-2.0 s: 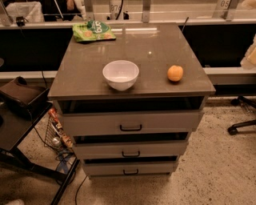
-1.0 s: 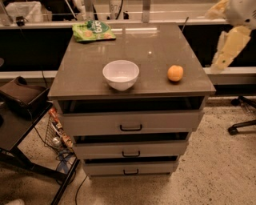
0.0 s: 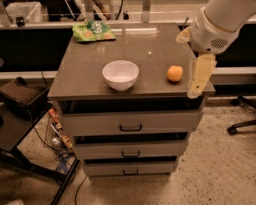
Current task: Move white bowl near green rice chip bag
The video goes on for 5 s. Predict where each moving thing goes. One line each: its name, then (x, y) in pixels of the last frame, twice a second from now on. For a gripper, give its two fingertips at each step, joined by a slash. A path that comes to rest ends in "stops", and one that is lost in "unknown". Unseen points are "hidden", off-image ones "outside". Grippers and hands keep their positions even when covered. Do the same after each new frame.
white bowl: (121, 75) (121, 75) (121, 75) (121, 75) (121, 75) (120, 75) (117, 77) (107, 86) (111, 84) (114, 81) (124, 70)
robot gripper: (192, 95)/(178, 40) (186, 93)/(172, 39) (172, 89)/(158, 36) (156, 98)/(140, 47) (143, 108)/(124, 59) (133, 114)/(117, 71) (124, 111)/(114, 78) (119, 102)/(114, 92) (118, 102)/(114, 93) (121, 97)/(118, 88) (131, 81)/(127, 72)

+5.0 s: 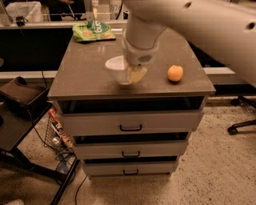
white bowl: (124, 70) (136, 46) (142, 32) (143, 21) (141, 24) (138, 29) (137, 34) (131, 35) stops
robot gripper: (131, 81)/(127, 72) (142, 57)/(138, 49) (147, 40)/(144, 33) (147, 31)/(145, 23) (144, 34)/(142, 26) (140, 38)/(138, 31) (138, 43)/(137, 37) (132, 48)/(131, 41) (130, 49)/(129, 43) (130, 50)/(129, 43) (130, 54)/(129, 39)

